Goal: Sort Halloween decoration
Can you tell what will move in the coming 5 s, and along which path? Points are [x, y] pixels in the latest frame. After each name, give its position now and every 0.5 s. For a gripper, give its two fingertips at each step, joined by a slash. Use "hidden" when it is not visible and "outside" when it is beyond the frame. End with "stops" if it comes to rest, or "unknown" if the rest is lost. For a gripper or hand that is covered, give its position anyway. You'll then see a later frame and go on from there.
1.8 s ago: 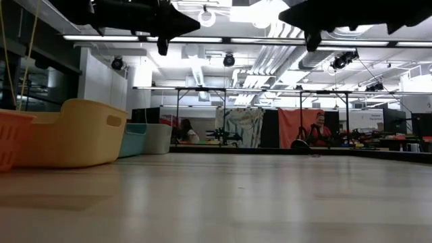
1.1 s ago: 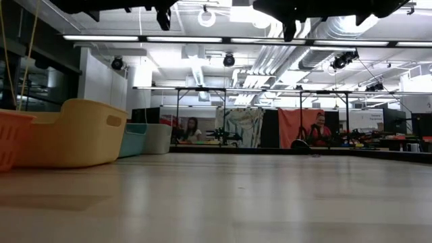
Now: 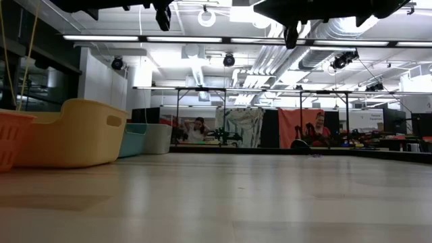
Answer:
robot's right gripper: [253, 10]/[253, 10] [271, 79]/[276, 80] [313, 139]/[325, 138] [312, 157]/[323, 157] [310, 153]/[310, 153] [273, 69]/[273, 69] outside outside outside outside outside

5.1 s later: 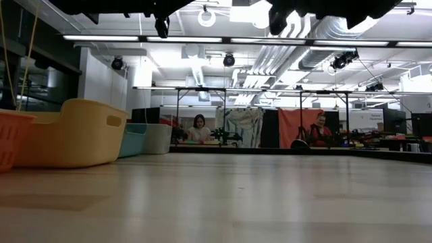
robot's left gripper: outside outside outside outside outside outside outside [154, 25]/[154, 25] [131, 37]/[131, 37] [126, 41]/[126, 41] [126, 44]/[126, 44]
robot's right gripper: outside [192, 1]/[192, 1] outside outside [61, 42]/[71, 58] [300, 58]/[300, 58] [289, 1]/[289, 1] [291, 6]/[291, 6] outside outside [314, 19]/[314, 19]

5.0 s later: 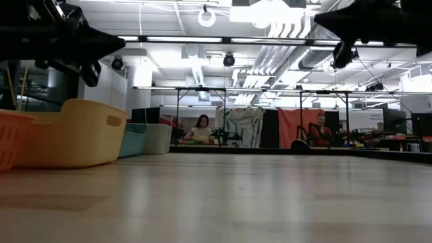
robot's left gripper: [126, 44]/[126, 44] [122, 46]/[122, 46] [111, 78]/[111, 78] [111, 67]/[111, 67] [108, 51]/[108, 51] [108, 50]/[108, 50] [109, 52]/[109, 52] [109, 52]/[109, 52] [109, 52]/[109, 52] [109, 52]/[109, 52] outside
robot's right gripper: [314, 19]/[314, 19] [326, 37]/[326, 37] [336, 100]/[336, 100] [338, 101]/[338, 101] [342, 68]/[341, 68] [349, 48]/[349, 48] [349, 55]/[349, 55] stops

